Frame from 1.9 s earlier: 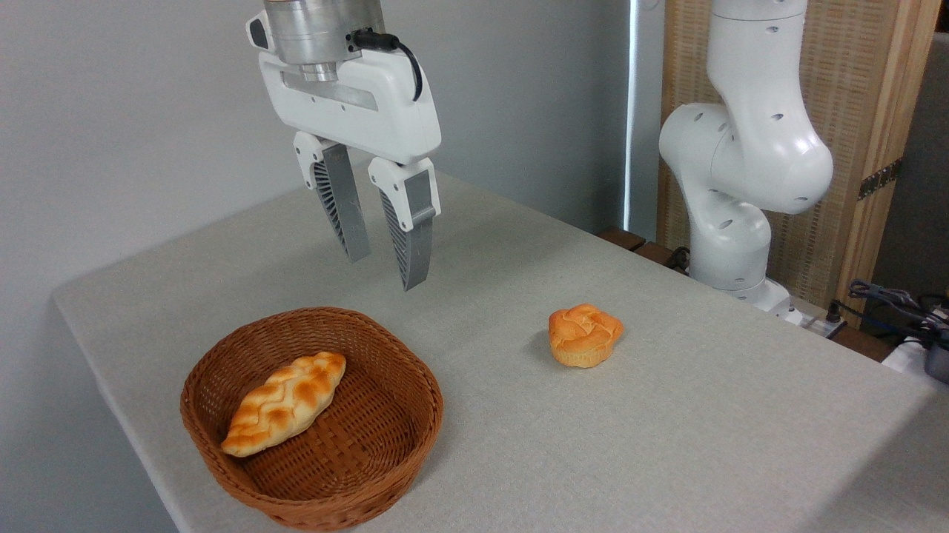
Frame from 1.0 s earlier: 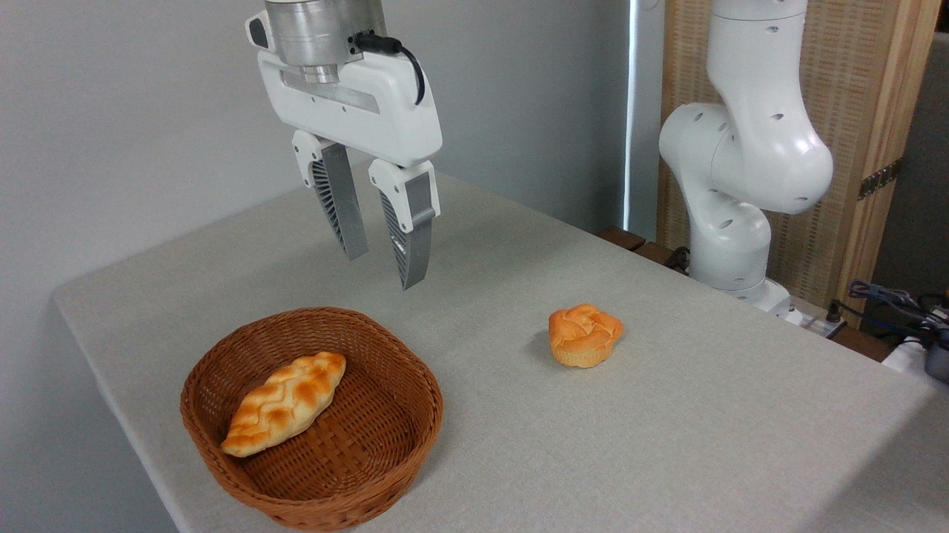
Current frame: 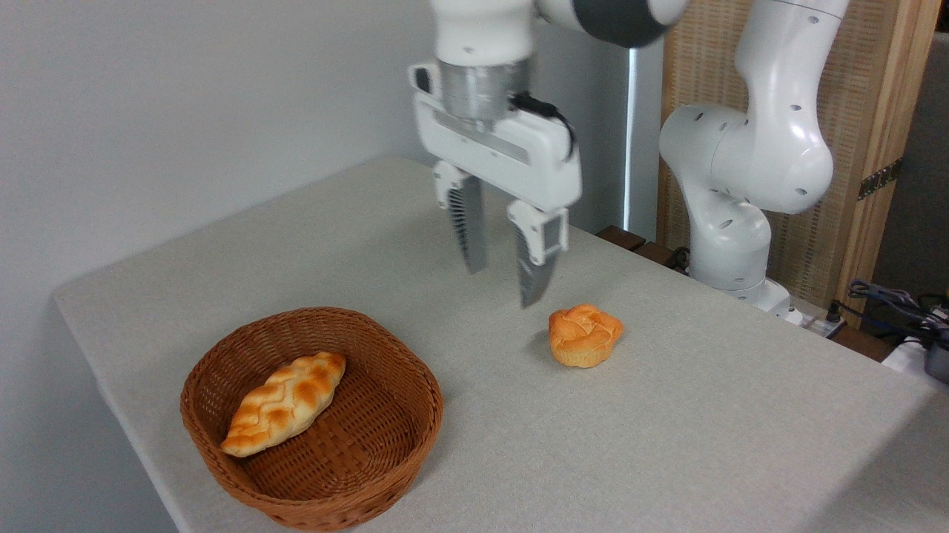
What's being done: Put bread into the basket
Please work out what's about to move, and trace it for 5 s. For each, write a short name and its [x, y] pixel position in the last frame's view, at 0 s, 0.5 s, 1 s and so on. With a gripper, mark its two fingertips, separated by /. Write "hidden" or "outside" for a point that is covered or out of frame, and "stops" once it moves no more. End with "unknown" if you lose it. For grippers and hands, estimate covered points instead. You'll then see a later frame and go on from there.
round orange bread roll: [584, 336] [584, 336] [584, 336] [584, 336] [584, 336] [584, 336] [584, 336] [584, 336] [584, 336] [582, 336] [555, 317]
white gripper with grey fingers: [479, 269]/[531, 303] [514, 280]/[563, 317] [548, 290]/[595, 331] [561, 295]/[606, 337] [562, 296]/[606, 338] [565, 303]/[609, 342] [565, 315]/[607, 351] [567, 318]/[600, 350] [570, 321]/[598, 348] [571, 321]/[595, 347] [546, 300]/[568, 327]

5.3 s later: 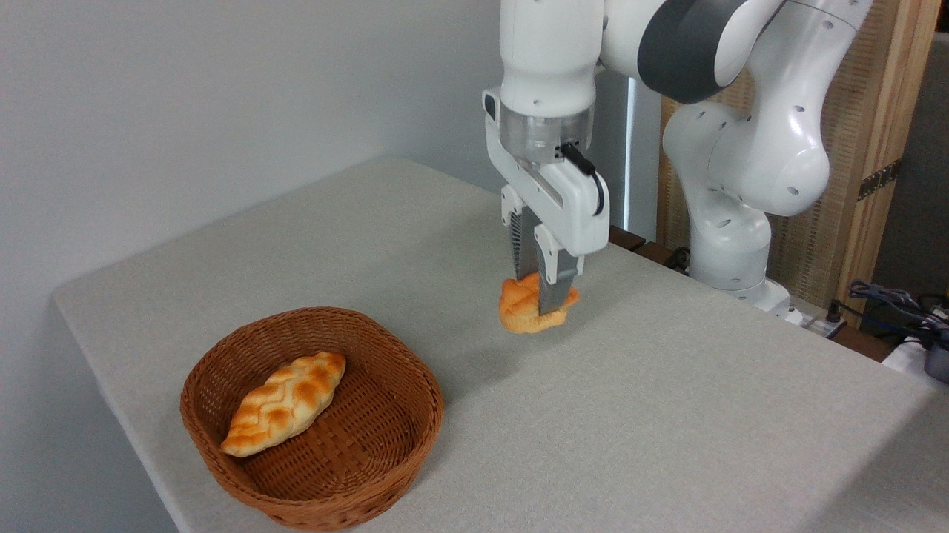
round orange bread roll: [535, 302] [461, 324] [386, 345] [349, 384] [343, 415] [343, 419] stops
white gripper with grey fingers: [528, 284]/[549, 312] [450, 304]/[476, 333] [372, 324]/[403, 354] [333, 361]/[368, 391] [325, 391]/[364, 420] [324, 391]/[370, 421] [316, 387]/[370, 420] [296, 366]/[353, 403] [300, 291]/[356, 330] [335, 227]/[390, 262] [330, 284]/[383, 322]

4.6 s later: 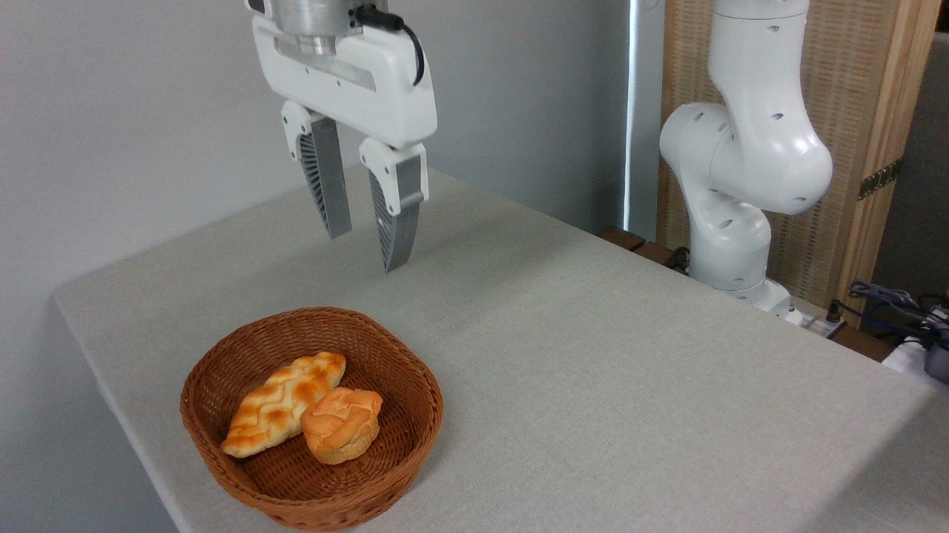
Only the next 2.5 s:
white gripper with grey fingers: [341, 234]/[396, 268] [328, 296]/[380, 336] [314, 281]/[354, 318] [331, 263]/[371, 299] [347, 245]/[387, 279] [363, 227]/[403, 259]

